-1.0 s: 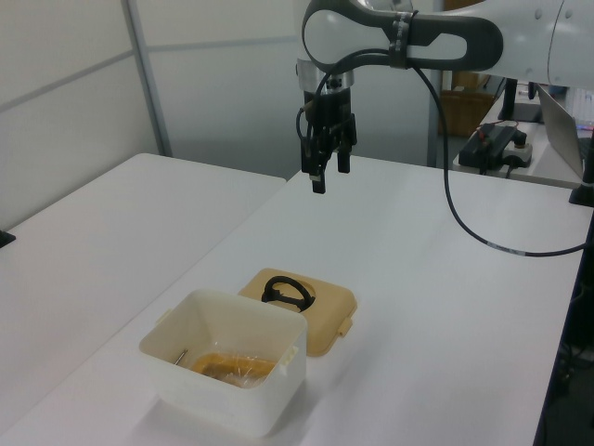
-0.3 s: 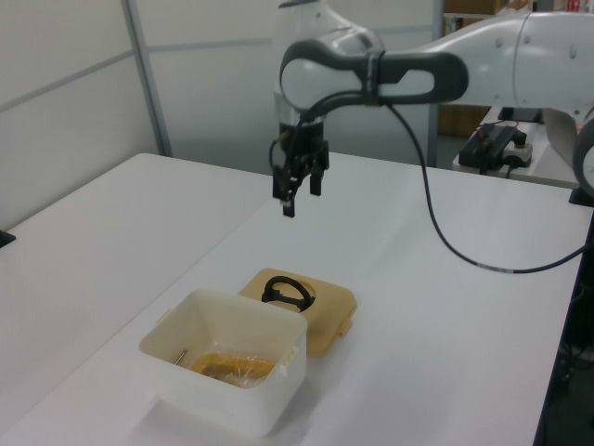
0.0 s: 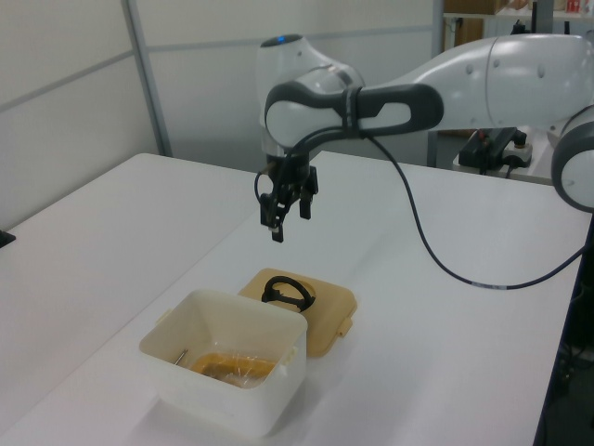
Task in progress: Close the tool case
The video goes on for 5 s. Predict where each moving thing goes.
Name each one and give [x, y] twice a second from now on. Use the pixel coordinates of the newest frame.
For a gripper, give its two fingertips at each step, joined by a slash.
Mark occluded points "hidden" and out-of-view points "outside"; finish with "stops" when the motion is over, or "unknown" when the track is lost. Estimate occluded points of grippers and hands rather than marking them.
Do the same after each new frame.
tan case lid with black handle: [291, 308] [291, 308] [291, 308] [291, 308] [293, 308] [293, 293] [307, 254] [296, 254] [272, 269] [252, 298] [243, 319]
gripper: [306, 219]/[280, 240] [303, 243]/[279, 267] [301, 261]/[276, 286] [298, 277]/[282, 294] [291, 285]/[288, 289] [293, 267]/[290, 270] [306, 227]/[303, 230] [295, 227]/[292, 230] [271, 241]/[268, 244] [250, 268]/[246, 271] [243, 287]/[239, 290]

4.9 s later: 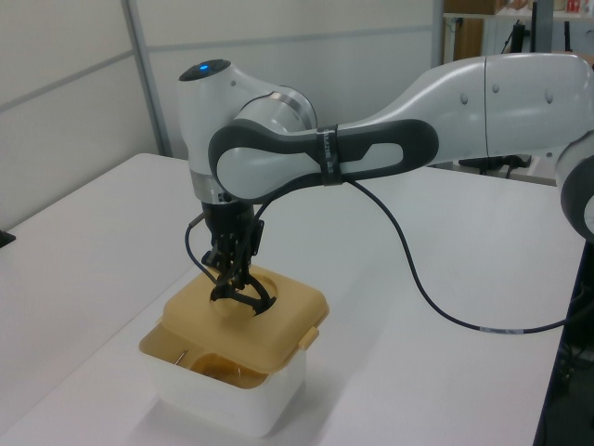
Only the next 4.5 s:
tan case lid with black handle: [245, 316] [238, 330] [232, 334] stops
gripper: [243, 283]/[240, 286] [236, 297]/[233, 300] [229, 304]/[225, 308] [234, 295]/[212, 317] [250, 277]/[217, 309] [278, 238]/[250, 269] [328, 180]/[303, 205] [350, 163]/[326, 186] [355, 163]/[331, 185] [363, 157]/[339, 178]

